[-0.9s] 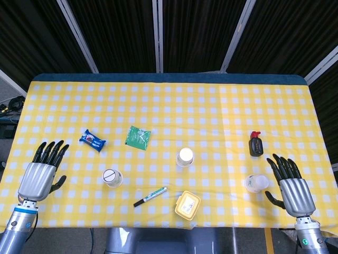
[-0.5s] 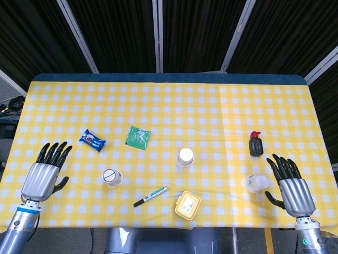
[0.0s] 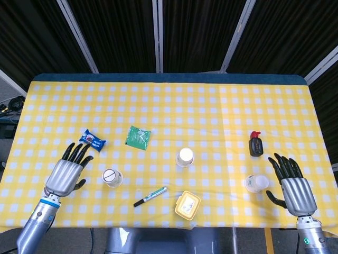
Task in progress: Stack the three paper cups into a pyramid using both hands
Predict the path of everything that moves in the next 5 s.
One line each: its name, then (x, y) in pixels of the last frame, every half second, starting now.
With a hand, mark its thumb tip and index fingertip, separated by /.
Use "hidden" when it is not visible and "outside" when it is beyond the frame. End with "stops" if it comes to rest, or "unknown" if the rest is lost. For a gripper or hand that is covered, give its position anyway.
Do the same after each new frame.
white paper cup with black line: (112, 178) (113, 178) (113, 177) (122, 169) (146, 160) (163, 156) (168, 158) stops
left robot hand: (84, 180)/(92, 157) (101, 182)/(110, 160) (106, 182)/(115, 164) (114, 175)/(123, 156) (137, 166)/(149, 146) (156, 159)/(168, 140) (162, 160)/(175, 143) (154, 160)/(170, 135) (110, 164)/(121, 133) (86, 171)/(92, 138) (77, 173)/(81, 140)
right robot hand: (267, 192)/(269, 158) (268, 191)/(271, 157) (269, 191)/(272, 157) (271, 189)/(275, 156) (274, 187)/(279, 153) (280, 182)/(286, 150) (281, 182)/(287, 149) (278, 184)/(284, 152) (269, 192)/(271, 159) (261, 195)/(260, 167) (259, 195)/(256, 173)

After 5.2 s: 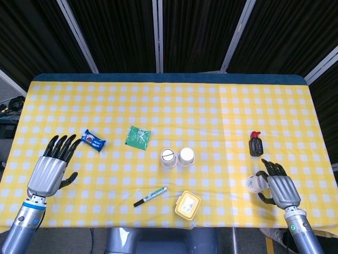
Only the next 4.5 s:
white paper cup: (257, 183) (260, 184) (257, 182) (236, 168) (199, 157) (174, 155) (177, 152) (179, 153) stops
left robot hand: (77, 173)/(81, 140) (77, 174)/(81, 140) (77, 174)/(81, 140) (74, 171)/(77, 138) (70, 168)/(72, 134) (68, 167)/(68, 131) (68, 166)/(68, 132) (67, 166)/(67, 131) stops
right robot hand: (259, 194)/(257, 174) (262, 191)/(260, 174) (260, 189)/(259, 172) (240, 175)/(238, 158) (204, 164)/(199, 147) (178, 161)/(172, 145) (180, 158)/(174, 141) (183, 160)/(175, 140) (193, 163)/(184, 135) (208, 166)/(199, 133)

